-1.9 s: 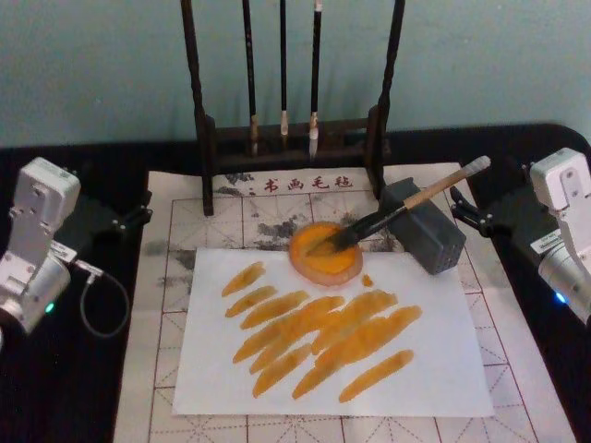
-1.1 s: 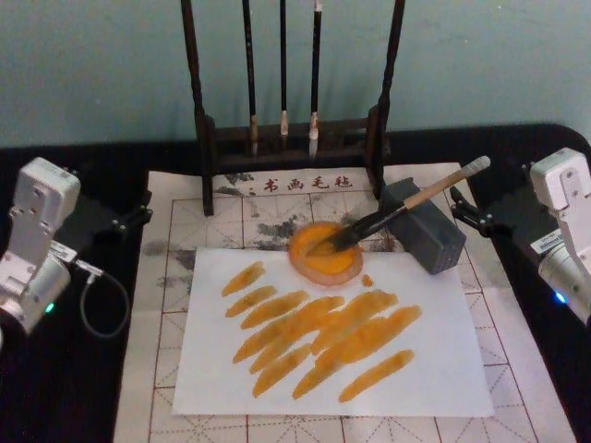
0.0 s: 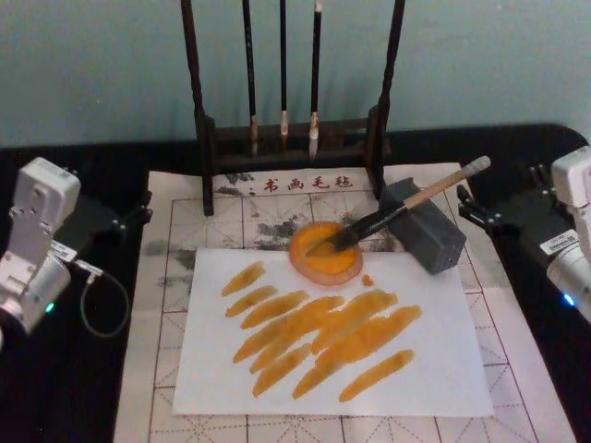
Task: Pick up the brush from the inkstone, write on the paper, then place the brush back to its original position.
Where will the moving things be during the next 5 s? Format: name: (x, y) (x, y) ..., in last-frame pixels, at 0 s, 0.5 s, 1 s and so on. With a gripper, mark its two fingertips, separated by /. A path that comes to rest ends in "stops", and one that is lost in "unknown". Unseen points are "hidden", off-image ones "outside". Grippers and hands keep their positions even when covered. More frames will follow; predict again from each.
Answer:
robot's right gripper: (461, 187)/(515, 160) (463, 189)/(515, 171) (455, 190)/(503, 179) (443, 179)/(482, 178) (442, 170)/(471, 183) (433, 169)/(457, 188) (433, 168)/(454, 190) (435, 164)/(453, 187) stops

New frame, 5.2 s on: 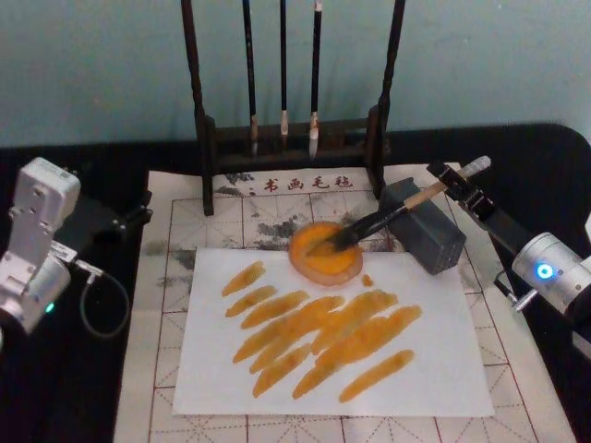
large calligraphy brush with wooden handle: (396, 209) (396, 209) (396, 209) (396, 209) (399, 207) (407, 200) (423, 198) (439, 214) (453, 229) (455, 242) (457, 253)
robot's right gripper: (435, 163)/(454, 186) (437, 166)/(450, 182) (443, 172)/(447, 178) (443, 173)/(447, 178) (446, 171)/(449, 176) (457, 161)/(459, 166) (478, 157)/(479, 162) (500, 164)/(501, 169) (505, 180)/(506, 184) (504, 198)/(506, 201) (503, 198)/(505, 201)

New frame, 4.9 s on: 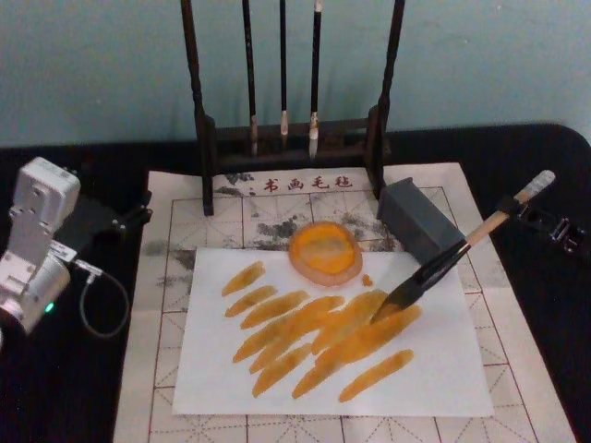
large calligraphy brush with wooden handle: (457, 253) (457, 253) (453, 258) (442, 273) (421, 288) (405, 304) (397, 307) (392, 311) (395, 309) (411, 303) (429, 293)
robot's right gripper: (503, 198)/(505, 201) (503, 198)/(505, 201) (500, 203)/(501, 206) (483, 217)/(485, 220) (462, 228)/(463, 230) (442, 241)/(443, 243) (433, 242)/(435, 243) (428, 248)/(430, 248) (431, 247)/(433, 248) (449, 243)/(451, 244) (468, 236)/(470, 237)

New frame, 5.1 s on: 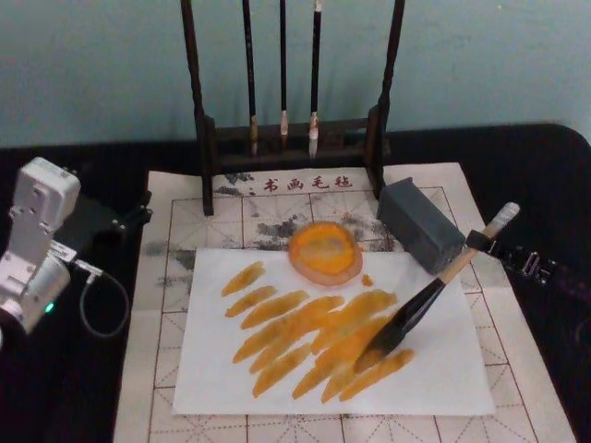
large calligraphy brush with wooden handle: (432, 292) (451, 279) (450, 257) (442, 237) (433, 224) (424, 211) (416, 202) (407, 204) (400, 209) stops
robot's right gripper: (472, 234)/(474, 236) (492, 223)/(494, 224) (497, 203)/(498, 205) (492, 188)/(494, 191) (485, 169)/(486, 173) (471, 162)/(473, 167) (473, 163)/(475, 169) (461, 167)/(464, 172) (449, 172)/(452, 178) stops

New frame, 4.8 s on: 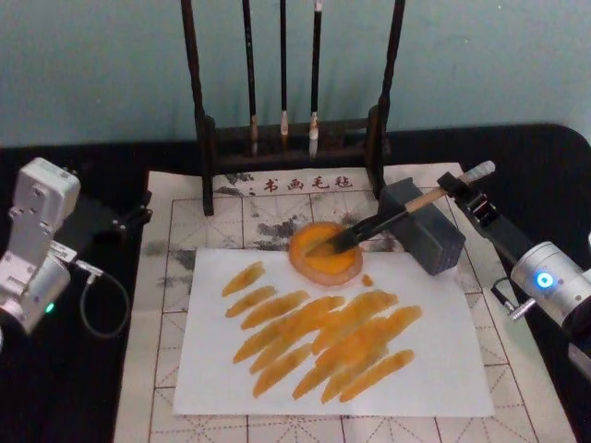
robot's right gripper: (447, 177)/(450, 182) (447, 176)/(450, 182) (443, 171)/(451, 184) (440, 165)/(455, 190) (440, 164)/(456, 191) (440, 165)/(457, 191) (452, 177)/(478, 197) (465, 199)/(507, 206) (468, 212)/(519, 211) stops

